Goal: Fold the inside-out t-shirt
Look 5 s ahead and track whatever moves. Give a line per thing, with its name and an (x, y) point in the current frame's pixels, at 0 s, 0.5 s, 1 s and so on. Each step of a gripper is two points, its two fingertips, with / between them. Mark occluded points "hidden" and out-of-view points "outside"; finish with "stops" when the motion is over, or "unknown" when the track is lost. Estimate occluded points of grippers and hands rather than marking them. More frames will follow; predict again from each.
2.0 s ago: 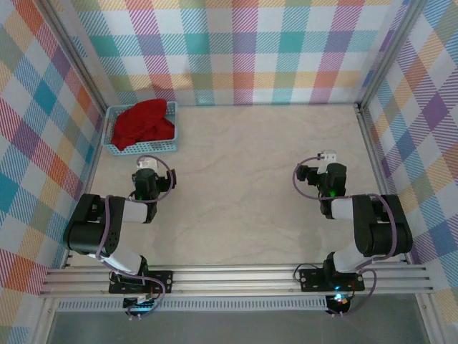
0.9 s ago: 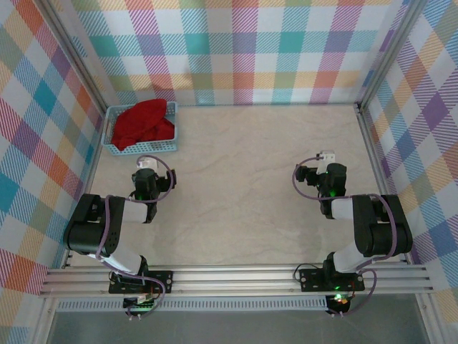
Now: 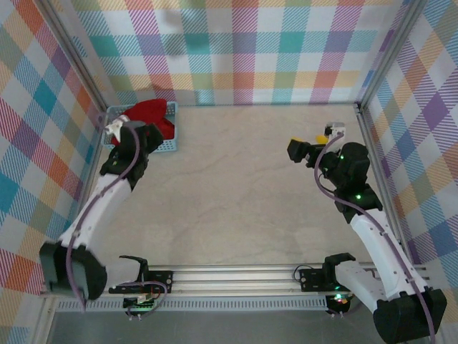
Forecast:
red t-shirt: (142, 125) (143, 125) (144, 125) (146, 106) (149, 87) (213, 99) (231, 150) (241, 180) (241, 180) (251, 181) (263, 183)
robot's left gripper: (127, 146)/(150, 131) (133, 132)/(154, 121) (139, 139)/(155, 128) (148, 128)/(148, 127) (139, 78)/(140, 77) (204, 79)/(205, 79) (218, 170)/(232, 169) (184, 187)/(205, 183) (173, 191)/(193, 183) (179, 196)/(198, 188) (201, 191)/(220, 187)
robot's right gripper: (292, 139)/(315, 137) (284, 151)/(306, 153) (283, 158)/(304, 160) (284, 159)/(306, 161) (287, 163)/(309, 166) (290, 167)/(311, 171) (287, 172)/(308, 177) (253, 188)/(273, 185) (242, 190)/(254, 186) (261, 179)/(261, 179) (298, 176)/(298, 176)

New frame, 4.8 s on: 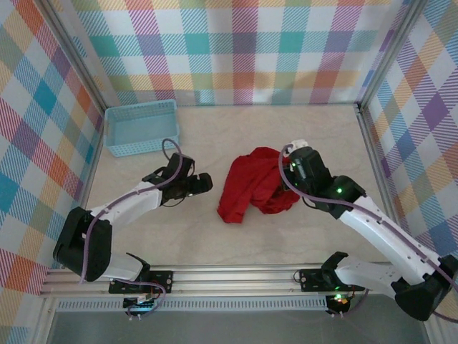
red t-shirt: (260, 181) (266, 186) (267, 186) (245, 158) (232, 185) (228, 196) (228, 196) (228, 196) (251, 190) (283, 196) (283, 196)
robot's left gripper: (188, 189)/(208, 184) (221, 201)/(239, 201) (239, 202)/(240, 202) (204, 132)/(204, 132) (215, 169)/(216, 169) (205, 175)/(225, 182) (232, 179)/(248, 187) (230, 176)/(230, 176) (156, 119)/(156, 119) (197, 144)/(210, 142) (243, 181)/(259, 183)
robot's right gripper: (287, 167)/(288, 166) (298, 178)/(298, 178) (297, 178)/(298, 178) (300, 147)/(301, 147) (283, 195)/(284, 195) (287, 203)/(288, 203) (288, 206)/(288, 206) (293, 204)/(293, 205) (326, 162)/(326, 162) (320, 163)/(321, 163) (316, 171)/(317, 171)

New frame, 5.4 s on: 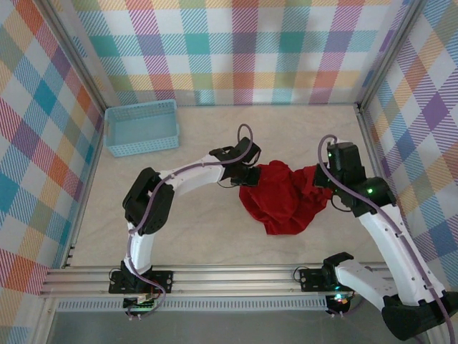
red t-shirt: (283, 196) (268, 195) (252, 195) (242, 194) (242, 194) (242, 194) (243, 179) (242, 166) (243, 179) (251, 181) (257, 182)
robot's left gripper: (254, 181)/(254, 181) (162, 137)/(162, 137) (157, 156)/(158, 156) (165, 173)/(165, 173) (166, 173)/(166, 173) (166, 174)/(166, 174) (152, 146)/(152, 146) (94, 131)/(94, 131) (112, 107)/(112, 106) (183, 115)/(183, 115) (178, 115)/(195, 105)
robot's right gripper: (324, 169)/(325, 169) (359, 143)/(359, 143) (338, 173)/(339, 173) (318, 198)/(324, 199) (308, 190)/(323, 194) (305, 188)/(307, 188) (330, 154)/(331, 154) (399, 139)/(399, 139) (396, 114)/(397, 115) (321, 113)/(322, 113) (311, 103)/(326, 108)

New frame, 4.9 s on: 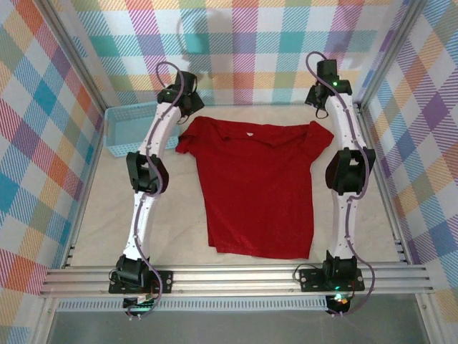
robot's left gripper: (179, 115)/(195, 105) (187, 124)/(208, 117) (195, 188)/(215, 187) (213, 202)/(228, 201) (218, 215)/(231, 213) (220, 218)/(233, 217) (213, 224)/(227, 223) (202, 216)/(217, 216) (197, 215)/(213, 215) (199, 217)/(215, 217) (201, 216)/(218, 216)
robot's right gripper: (313, 100)/(327, 105) (298, 134)/(314, 138) (277, 181)/(292, 182) (254, 151)/(264, 151) (239, 138)/(245, 138) (249, 129)/(255, 130) (263, 110)/(271, 112) (261, 146)/(272, 146) (261, 216)/(271, 215) (257, 219)/(261, 219) (260, 217)/(261, 217)

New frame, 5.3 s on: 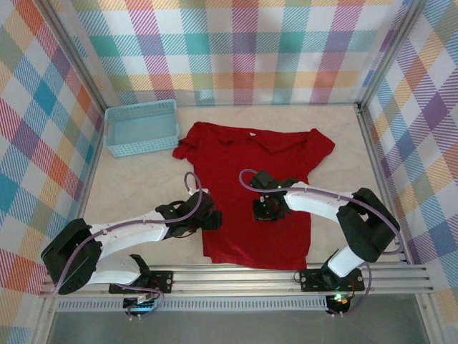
red t-shirt: (255, 190) (255, 190) (253, 183) (253, 180) stops
robot's left gripper: (200, 217)/(218, 218) (199, 218)/(218, 219) (214, 220)/(234, 231) (230, 227)/(245, 240) (237, 225)/(245, 231) (239, 222)/(241, 223) (239, 220)/(240, 221) (237, 220)/(239, 221) (233, 218)/(242, 223) (247, 218)/(260, 231) (244, 215)/(255, 224)
robot's right gripper: (257, 217)/(263, 217) (259, 218)/(260, 218) (258, 199)/(259, 199) (256, 192)/(264, 192) (267, 229)/(277, 229) (266, 254)/(279, 253) (264, 257)/(277, 255) (274, 247)/(280, 246) (280, 242)/(280, 242) (288, 227)/(289, 227) (290, 227)/(290, 227)

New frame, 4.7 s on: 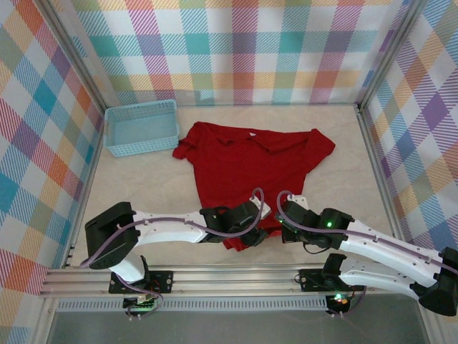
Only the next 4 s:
robot's left gripper: (249, 218)/(262, 231) (238, 208)/(250, 216) (238, 210)/(248, 216) (238, 204)/(250, 212) (237, 202)/(258, 215) (241, 207)/(257, 219) (244, 203)/(246, 204) (252, 177)/(253, 177) (255, 179)/(256, 180)
robot's right gripper: (289, 228)/(289, 227) (294, 225)/(294, 225) (310, 218)/(311, 218) (322, 215)/(323, 215) (310, 207)/(311, 208) (311, 207)/(312, 207) (319, 207)/(319, 207) (293, 209)/(303, 210) (251, 226)/(260, 221)

